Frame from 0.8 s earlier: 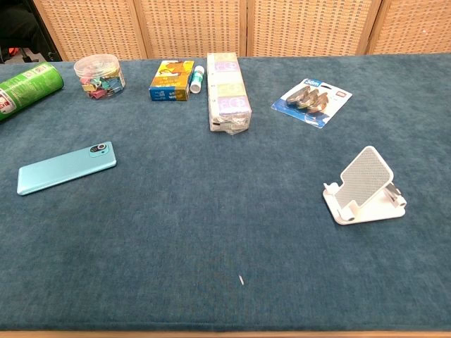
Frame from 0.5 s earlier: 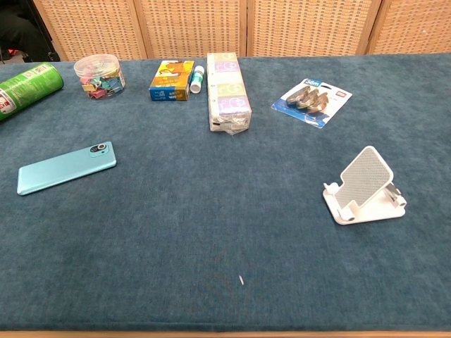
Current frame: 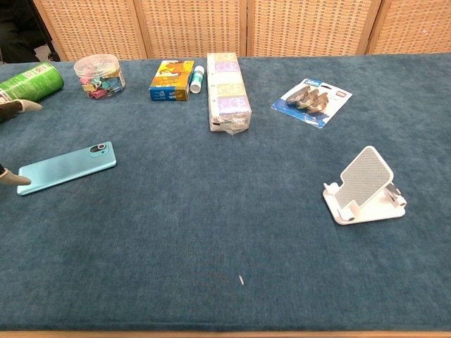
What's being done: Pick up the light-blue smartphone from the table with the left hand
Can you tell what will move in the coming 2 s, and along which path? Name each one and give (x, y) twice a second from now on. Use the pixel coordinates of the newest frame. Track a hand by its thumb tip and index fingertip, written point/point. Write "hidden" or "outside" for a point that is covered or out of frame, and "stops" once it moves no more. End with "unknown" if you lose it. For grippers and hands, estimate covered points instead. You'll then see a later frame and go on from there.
light-blue smartphone: (67, 168) (67, 168) (66, 165) (59, 159) (62, 151)
left hand: (30, 182)/(42, 107) (69, 187)/(77, 120) (71, 184)/(76, 139) (57, 170)/(62, 149) (51, 146)/(62, 119)

